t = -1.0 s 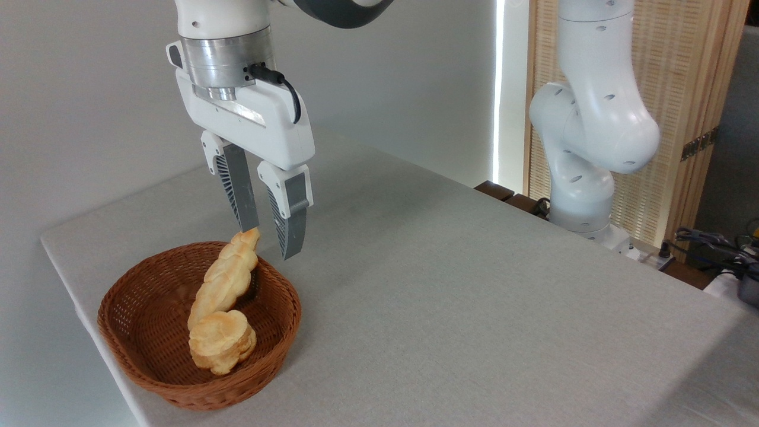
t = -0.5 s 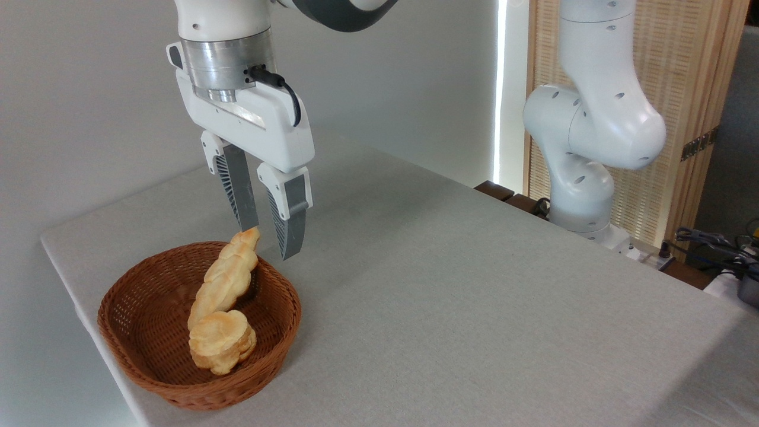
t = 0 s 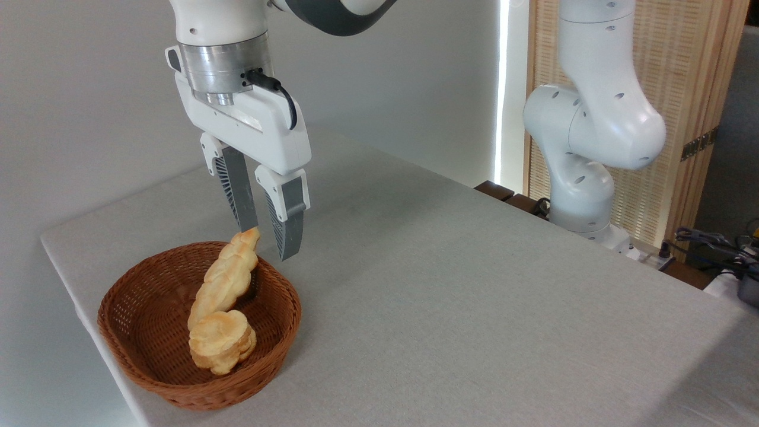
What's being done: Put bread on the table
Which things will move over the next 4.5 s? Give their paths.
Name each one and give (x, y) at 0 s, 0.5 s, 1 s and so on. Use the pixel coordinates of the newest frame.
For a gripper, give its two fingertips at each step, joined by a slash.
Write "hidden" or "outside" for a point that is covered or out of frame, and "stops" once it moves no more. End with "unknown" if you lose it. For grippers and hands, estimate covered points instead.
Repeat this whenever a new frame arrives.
long braided bread: (224, 280) (224, 280) (224, 280) (224, 280) (224, 279) (222, 277) (221, 275) (222, 257) (287, 221) (324, 217)
robot gripper: (249, 231)/(289, 257) (250, 235)/(291, 261) (249, 239)/(287, 263) (228, 244)/(263, 273) (212, 252)/(244, 282) (211, 261)/(238, 286) (209, 270)/(232, 290) (210, 257)/(230, 275) (276, 220)/(297, 237) (312, 218)/(334, 235)

